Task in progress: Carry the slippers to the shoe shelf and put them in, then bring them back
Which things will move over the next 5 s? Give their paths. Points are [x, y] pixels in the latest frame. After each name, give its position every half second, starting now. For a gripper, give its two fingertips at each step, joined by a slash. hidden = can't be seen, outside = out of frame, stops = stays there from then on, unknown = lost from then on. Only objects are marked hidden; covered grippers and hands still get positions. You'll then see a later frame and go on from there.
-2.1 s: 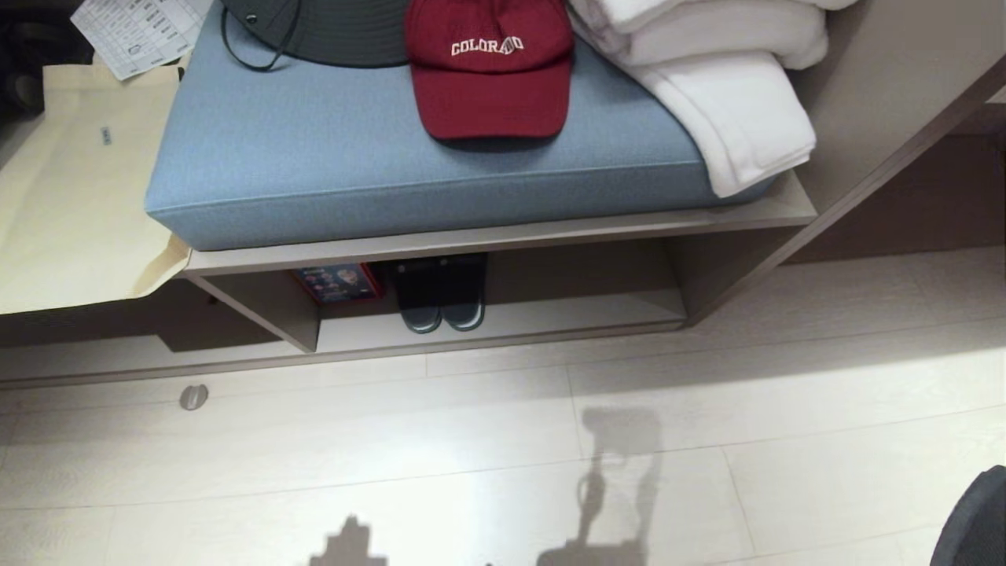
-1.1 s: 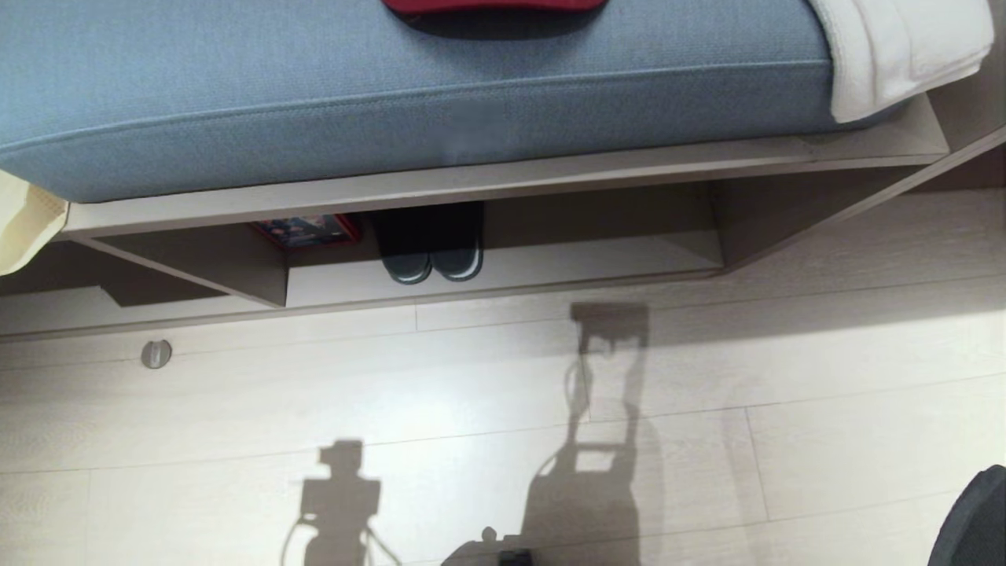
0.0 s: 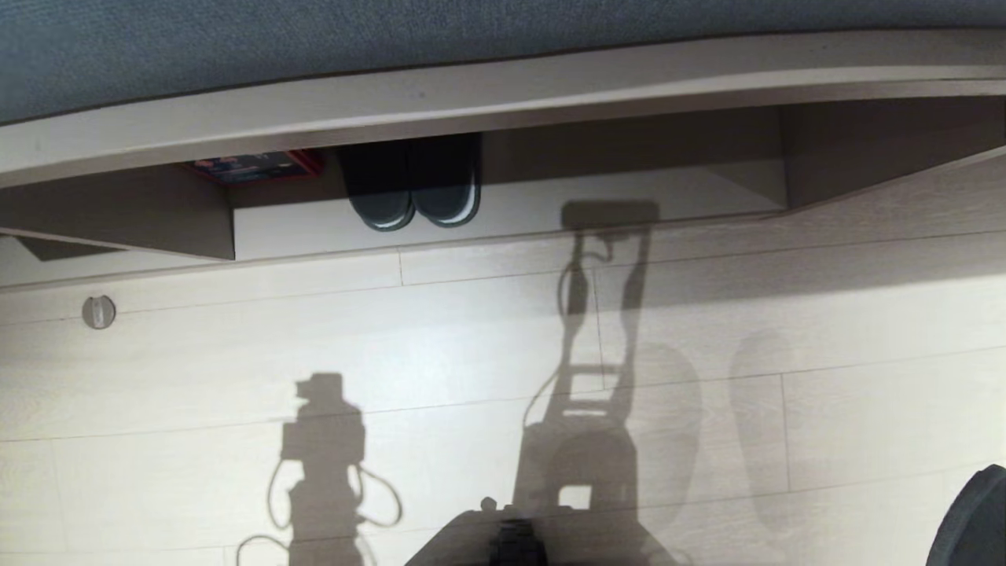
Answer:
dark grey slipper: [978, 530] [969, 494] [941, 450] [784, 345] [734, 262] [700, 196] [685, 161] [673, 141] [665, 147] [656, 154] [656, 155]
dark grey slipper: hidden hidden [987, 363] [865, 313] [812, 239] [767, 182] [746, 149] [735, 131] [743, 136] [751, 142] [756, 146]
robot's right gripper: outside outside [949, 438]/[953, 437] [800, 303]/[803, 302] [759, 233]/[762, 232] [729, 164]/[732, 163] [714, 95]/[717, 94] [691, 89]/[705, 86] [663, 110]/[710, 101] [666, 120]/[726, 108] [683, 117]/[758, 102]

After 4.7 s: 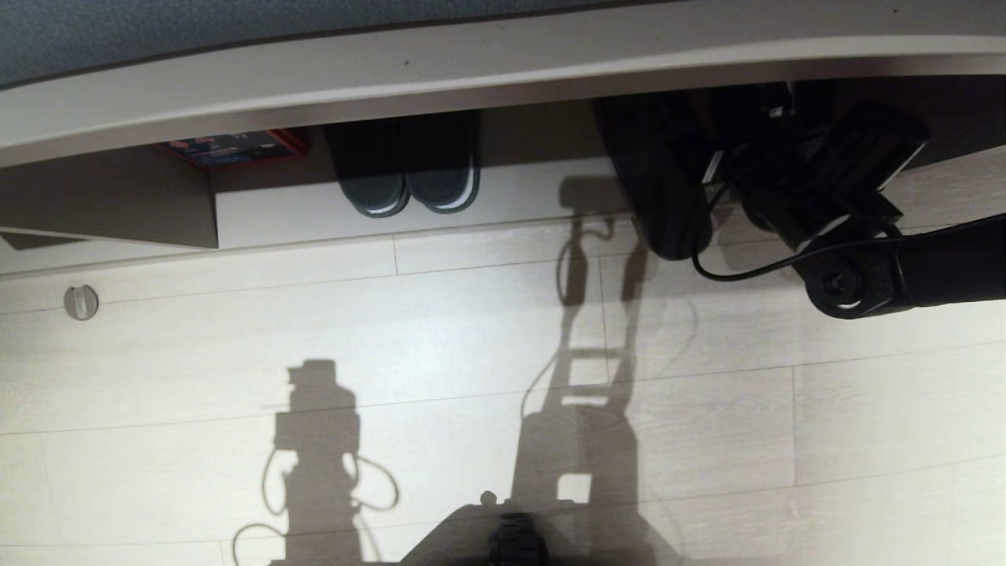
dark grey slipper: [652, 157] [659, 154] [663, 151] [661, 149] [660, 148] [664, 149] [670, 152] [674, 153] stops
robot's right gripper: [675, 117]/[743, 103] [686, 128]/[763, 111] [693, 169]/[753, 151] [658, 175]/[660, 174] [617, 126]/[619, 126] [616, 112]/[618, 112] [630, 98]/[633, 98] [639, 86]/[641, 85] [633, 101]/[636, 101] [661, 153]/[664, 153] [882, 216]/[885, 215]

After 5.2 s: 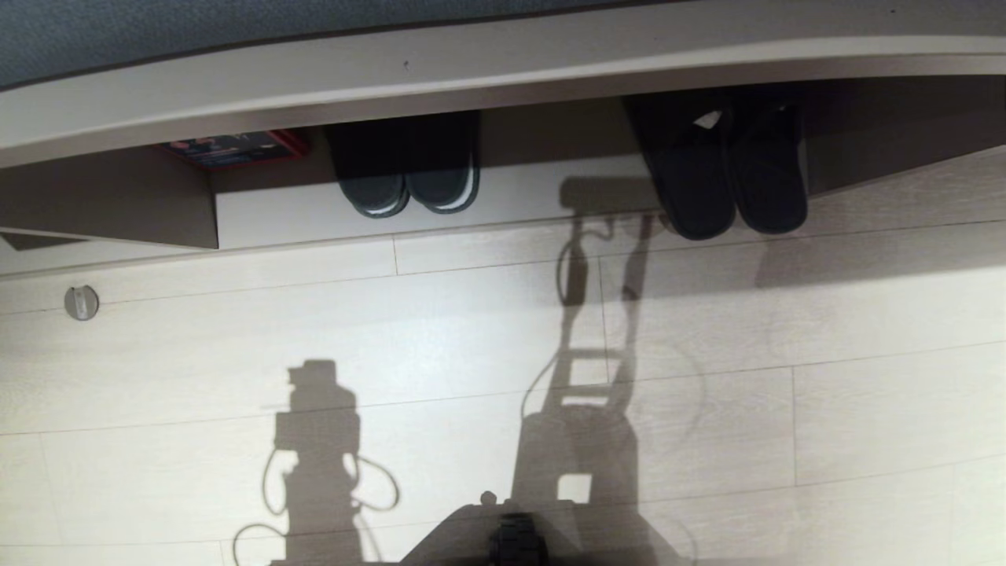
robot's right gripper: outside outside outside outside outside outside [823, 287]/[869, 277] [748, 169]/[817, 156] [711, 145]/[784, 131] [692, 124]/[765, 111] [680, 109]/[745, 98]

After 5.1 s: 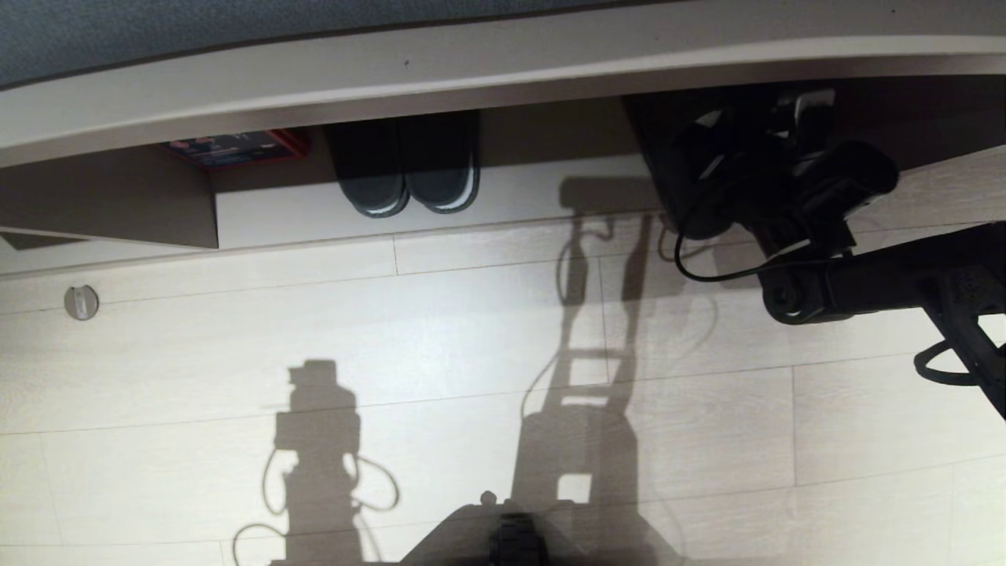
dark grey slipper: [679, 154] [669, 153] [716, 208] [768, 268] [870, 337] [958, 416] [953, 492] [924, 528] [919, 535] stops
dark grey slipper: [765, 152] [755, 148] [808, 182] [865, 219] [952, 235] [997, 233] hidden [998, 500] [996, 508] stops
robot's right gripper: [682, 105]/[740, 95] [698, 97]/[701, 96] [702, 102]/[705, 102] [733, 196]/[736, 195] [915, 252]/[920, 250] outside outside outside outside stops

